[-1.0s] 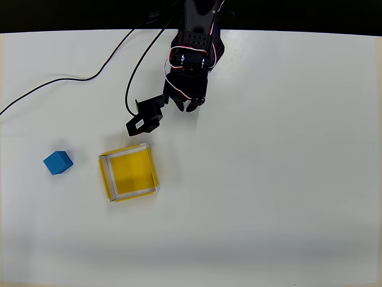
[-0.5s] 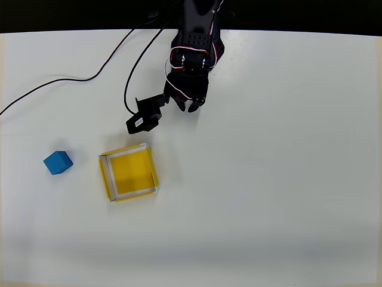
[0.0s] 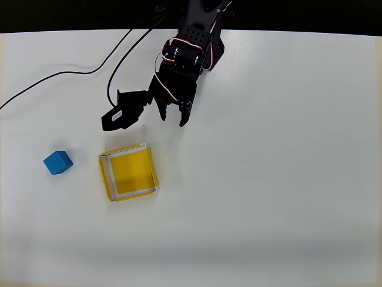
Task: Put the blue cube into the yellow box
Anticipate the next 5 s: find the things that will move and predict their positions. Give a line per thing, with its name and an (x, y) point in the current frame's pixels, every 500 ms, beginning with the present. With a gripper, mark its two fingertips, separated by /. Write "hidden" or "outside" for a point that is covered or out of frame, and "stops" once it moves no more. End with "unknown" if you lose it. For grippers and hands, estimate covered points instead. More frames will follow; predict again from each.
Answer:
gripper: (165, 121)/(177, 125) (95, 126)/(121, 152) (42, 122)/(60, 154) (37, 130)/(53, 160) (32, 143)/(48, 173) (36, 156)/(53, 184) (44, 159)/(61, 186) (49, 157)/(65, 183) (50, 157)/(61, 173) (50, 157)/(59, 169) (48, 159)/(59, 170)

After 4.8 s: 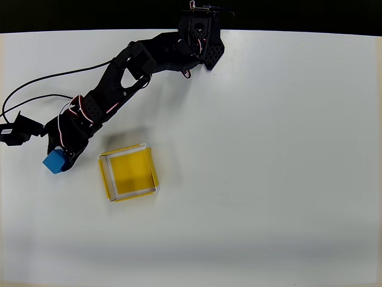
blue cube: (57, 161) (62, 176) (102, 189) (125, 184) (121, 176) (121, 174) (126, 172) stops
gripper: (49, 157)/(59, 169) (45, 170)/(57, 182) (96, 198)/(113, 208) (121, 183)/(138, 190) (111, 175)/(126, 183) (111, 173)/(126, 181) (115, 171)/(133, 182) (107, 182)/(128, 193) (144, 160)/(147, 161) (176, 142)/(176, 142) (186, 117)/(186, 117)

